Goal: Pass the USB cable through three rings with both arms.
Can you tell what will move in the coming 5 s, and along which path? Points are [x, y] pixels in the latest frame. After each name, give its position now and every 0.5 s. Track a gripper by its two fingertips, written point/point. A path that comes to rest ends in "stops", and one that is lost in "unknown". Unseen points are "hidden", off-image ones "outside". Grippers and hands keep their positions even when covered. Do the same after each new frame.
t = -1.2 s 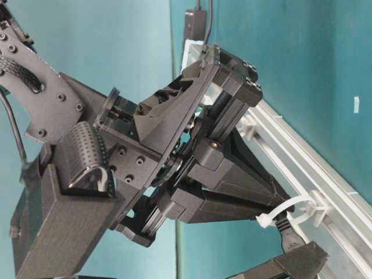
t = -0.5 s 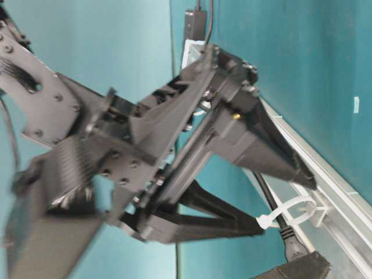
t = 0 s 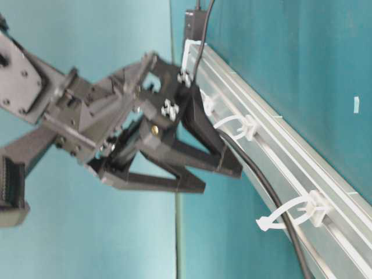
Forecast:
black USB cable: [237, 148] [237, 145] [237, 145] [237, 145] [238, 145] [240, 144] [244, 143] [246, 142] stops
left gripper: [241, 173]/[204, 188] [226, 158]/[192, 173] [212, 174]/[178, 185] [212, 175]/[178, 186] [213, 177]/[178, 188] [212, 178]/[176, 190] [207, 178]/[172, 190] [181, 174]/[149, 185] [87, 155]/[66, 161] [28, 114]/[8, 112] outside

